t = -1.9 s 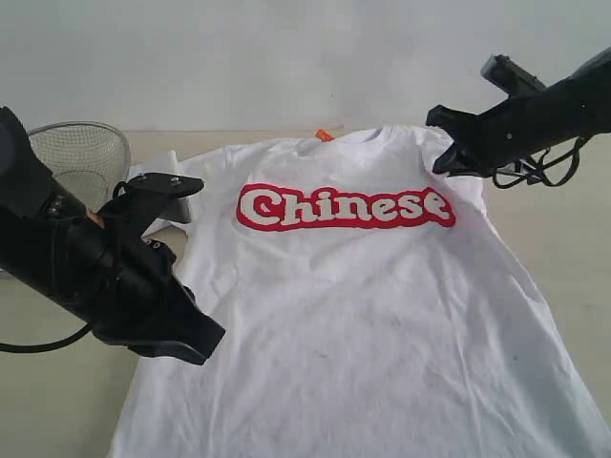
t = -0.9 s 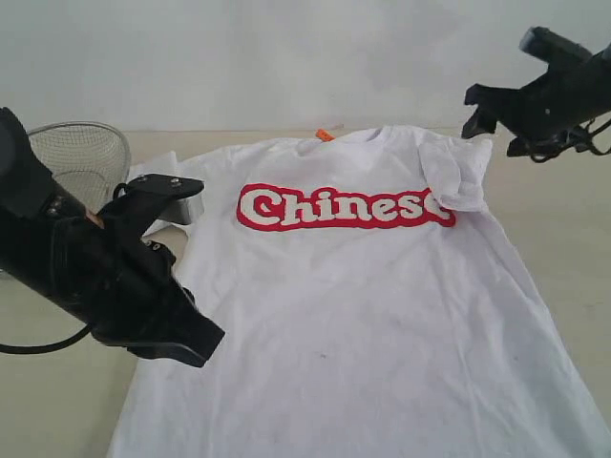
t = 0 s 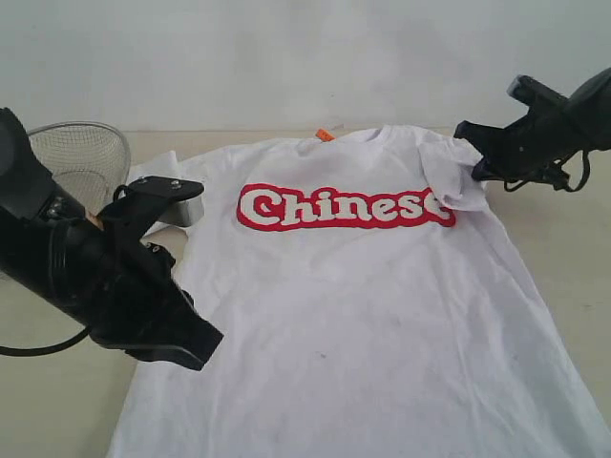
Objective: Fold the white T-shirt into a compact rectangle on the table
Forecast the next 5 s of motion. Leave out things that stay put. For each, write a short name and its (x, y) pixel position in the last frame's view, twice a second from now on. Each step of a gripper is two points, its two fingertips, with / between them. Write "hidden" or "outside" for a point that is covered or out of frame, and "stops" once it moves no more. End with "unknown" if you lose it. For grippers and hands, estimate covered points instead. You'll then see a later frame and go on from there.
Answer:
robot's right gripper: (476, 174)/(476, 174) (489, 165)/(489, 165) (480, 185)/(481, 185) (492, 202)/(492, 202) (489, 184)/(489, 184) (488, 226)/(489, 226) (491, 187)/(492, 187) (465, 178)/(465, 178) (461, 179)/(462, 180) (411, 191)/(412, 191) (453, 155)/(453, 155)

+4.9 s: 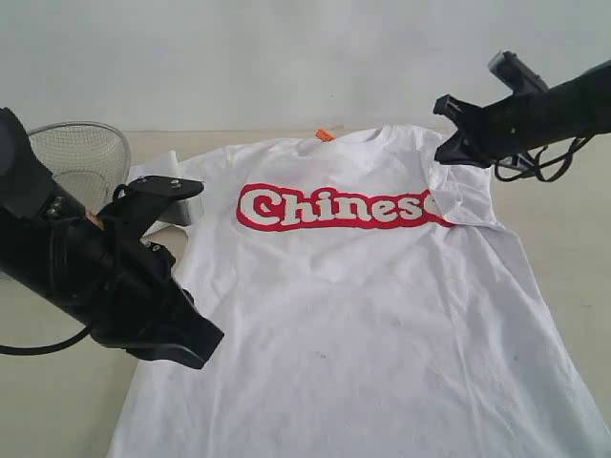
robot's left gripper: (204, 358)/(207, 360) (204, 357)/(208, 359) (205, 356)/(208, 358) (205, 356)/(208, 358) (204, 356)/(208, 358) (204, 356)/(208, 358) (204, 356)/(208, 358) (152, 195)/(156, 195) (164, 215)/(184, 205) (98, 147)/(131, 138) (85, 174)/(114, 165)
robot's right gripper: (438, 158)/(439, 158) (463, 174)/(464, 174) (458, 191)/(458, 191) (429, 176)/(429, 176) (423, 170)/(423, 171) (450, 208)/(451, 208) (478, 201)/(478, 201) (465, 179)/(466, 179) (338, 236)/(339, 236) (291, 142)/(296, 140) (249, 154)/(271, 147)

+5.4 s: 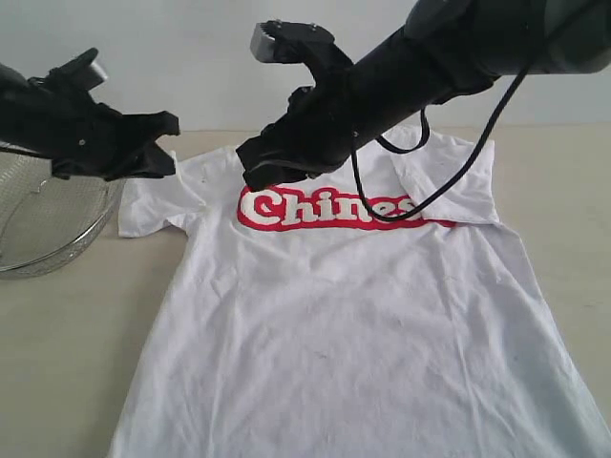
wire mesh basket: (46, 198) (46, 198) (46, 198) (41, 198) (28, 198) (17, 196) (14, 195) (14, 195) (21, 197) stops
robot's left gripper: (164, 171)/(174, 167) (175, 176)/(178, 175) (152, 184)/(155, 183) (139, 186)/(143, 186) (118, 187)/(121, 187) (107, 204)/(139, 202) (126, 230)/(158, 228) (129, 234)/(160, 230) (159, 220)/(163, 220) (161, 207)/(165, 206) (163, 186)/(167, 186)
robot's right gripper: (242, 181)/(262, 177) (258, 204)/(258, 204) (264, 214)/(264, 214) (264, 212)/(264, 212) (265, 209)/(265, 209) stops

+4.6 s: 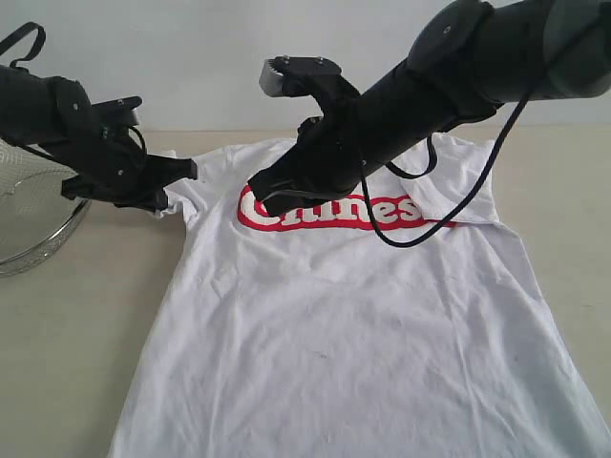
robot's left gripper: (161, 207)/(165, 206) (172, 179)/(175, 178) (216, 175)/(219, 175) (229, 198)/(233, 198) (219, 197)/(244, 197) (210, 176)/(251, 175) (180, 127)/(184, 126) (175, 188)/(179, 187) (177, 187)/(181, 186) (182, 188)/(186, 187) (182, 192)/(186, 191)
robot's right gripper: (264, 206)/(265, 206) (264, 204)/(264, 204) (262, 203)/(262, 203) (262, 200)/(263, 200) (263, 198)/(263, 198) (264, 194)/(265, 194) (249, 155)/(249, 155) (234, 195)/(234, 195) (234, 179)/(234, 179) (226, 158)/(226, 158) (233, 170)/(233, 170)

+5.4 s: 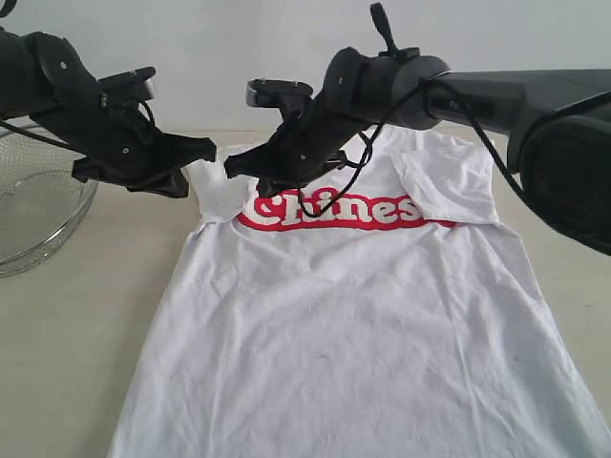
robot's left gripper: (182, 192)/(186, 191) (196, 183)/(200, 182) (229, 168)/(232, 168) (267, 193)/(270, 192) (262, 198)/(265, 198) (237, 195)/(240, 195) (217, 210)/(220, 210) (213, 213)/(217, 214) (198, 224)/(201, 225) (179, 168)/(183, 168) (125, 242)/(129, 242)
robot's right gripper: (258, 191)/(258, 191) (307, 201)/(307, 201) (381, 240)/(381, 240) (405, 228)/(406, 228) (405, 224)/(406, 224) (405, 221)/(406, 221) (405, 221)/(406, 221) (405, 220)/(406, 220) (405, 220)/(406, 220) (441, 227)/(441, 227) (529, 251)/(529, 251)

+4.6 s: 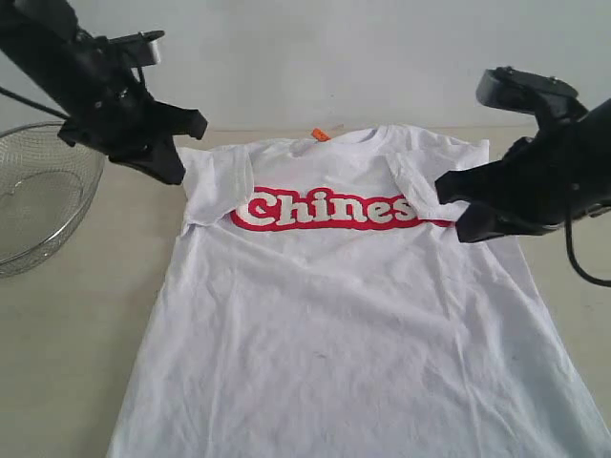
robot's left gripper: (179, 179)/(182, 179) (102, 296)/(111, 297) outside outside outside outside outside outside outside outside outside
robot's right gripper: (457, 235)/(458, 235) (545, 278)/(549, 278) outside outside outside outside outside outside outside stops

